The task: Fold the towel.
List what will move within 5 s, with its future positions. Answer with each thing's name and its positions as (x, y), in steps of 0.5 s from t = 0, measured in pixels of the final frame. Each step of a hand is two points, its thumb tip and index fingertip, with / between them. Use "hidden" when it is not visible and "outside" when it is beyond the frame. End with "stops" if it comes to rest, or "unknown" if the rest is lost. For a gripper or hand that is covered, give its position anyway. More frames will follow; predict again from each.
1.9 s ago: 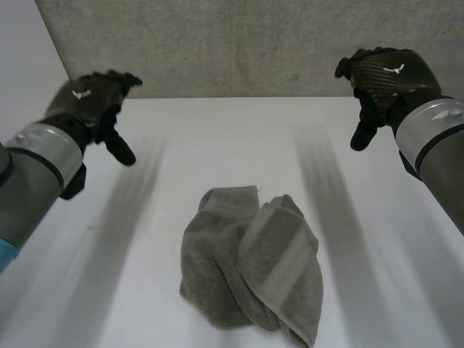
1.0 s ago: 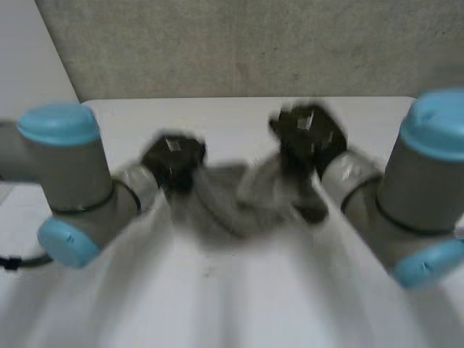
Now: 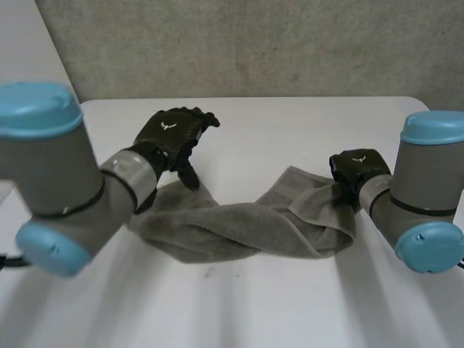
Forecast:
gray towel: (245, 221) (243, 219) (244, 211) (246, 201) (249, 203) (252, 205) (248, 203) (244, 205) (243, 202) (250, 181) (252, 193)
left robot hand: (194, 186)/(218, 124) (188, 194)/(205, 165) (176, 203)/(190, 185) (162, 211)/(173, 192) (152, 217)/(170, 182) (158, 216)/(173, 193) (151, 179)/(166, 159) (147, 174)/(163, 152) (145, 178)/(160, 157) (128, 153)/(141, 133) (131, 162)/(141, 145)
right robot hand: (349, 202)/(337, 183) (349, 202)/(337, 183) (348, 200)/(336, 182) (344, 198)/(335, 180) (355, 200)/(345, 181) (359, 200)/(349, 181) (376, 194)/(359, 148) (324, 216)/(308, 193) (317, 214)/(304, 201) (378, 167)/(361, 154) (394, 163)/(374, 152)

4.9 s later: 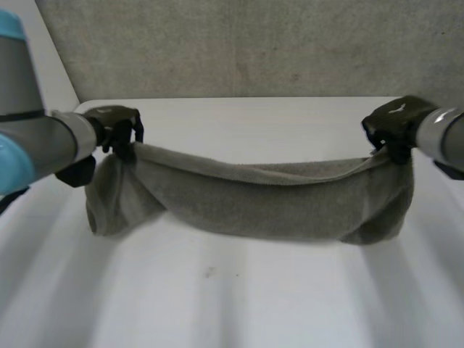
gray towel: (252, 196) (251, 180) (250, 174) (250, 182) (251, 184) (251, 180) (259, 174) (267, 178) (255, 178) (248, 179) (248, 181)
left robot hand: (129, 158)/(139, 141) (137, 177)/(147, 160) (142, 202)/(152, 189) (135, 185)/(156, 142) (145, 193)/(163, 163) (148, 177)/(162, 158) (132, 130)/(145, 112) (122, 123)/(135, 101) (135, 166)/(147, 150) (141, 194)/(153, 178) (143, 207)/(159, 183)
right robot hand: (398, 160)/(378, 149) (376, 176)/(360, 164) (363, 192)/(350, 179) (384, 199)/(370, 185) (381, 204)/(368, 190) (386, 193)/(372, 179) (412, 137)/(396, 123) (420, 110)/(403, 96) (377, 168)/(362, 154) (357, 206)/(342, 192) (363, 213)/(348, 199)

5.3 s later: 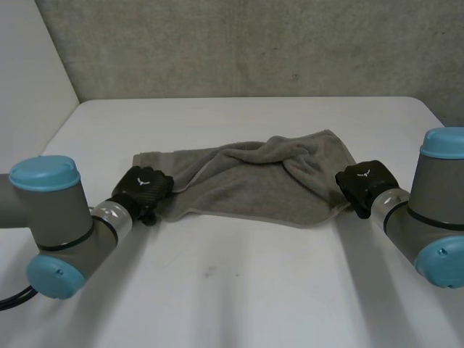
gray towel: (249, 181) (249, 182) (248, 179) (249, 173) (271, 165) (262, 56) (252, 172) (259, 200) (261, 190) stops
left robot hand: (151, 221)/(170, 192) (148, 219)/(165, 195) (142, 205)/(157, 186) (123, 152)/(138, 132) (111, 132)/(126, 115) outside (130, 208)/(144, 192) (104, 221)/(125, 195) (137, 181)/(157, 142) (131, 172)/(152, 117) (127, 203)/(149, 143)
right robot hand: (362, 215)/(348, 202) (362, 217)/(347, 203) (366, 209)/(351, 195) (394, 165)/(376, 151) (420, 130)/(398, 115) outside (374, 206)/(358, 193) (403, 215)/(381, 195) (369, 170)/(356, 141) (386, 180)/(368, 133) (389, 210)/(374, 181)

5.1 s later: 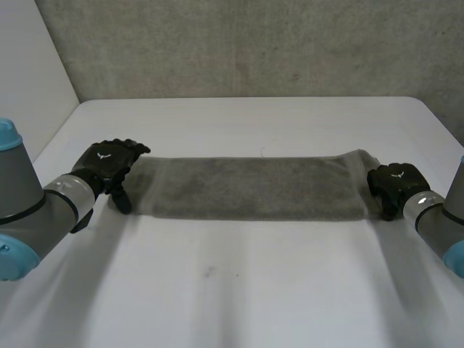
gray towel: (261, 188) (308, 194) (267, 196) (257, 204) (260, 203) (260, 201) (248, 204) (237, 206) (228, 208) (220, 208) (220, 208)
left robot hand: (127, 210)/(149, 151) (128, 213)/(150, 153) (125, 207)/(146, 146) (147, 181)/(168, 118) (247, 212)/(275, 152) (203, 207)/(204, 152) (216, 200)/(221, 141) (230, 192)/(239, 130) (219, 205)/(230, 143) (191, 232)/(204, 173) (110, 116)/(112, 22)
right robot hand: (388, 217)/(374, 193) (461, 194)/(450, 174) (267, 154)/(249, 132) (253, 202)/(223, 147) (328, 238)/(307, 183) (340, 223)/(323, 190) (324, 211)/(309, 170) (307, 200)/(294, 149) (286, 200)/(271, 148) (262, 208)/(243, 159) (366, 99)/(367, 18)

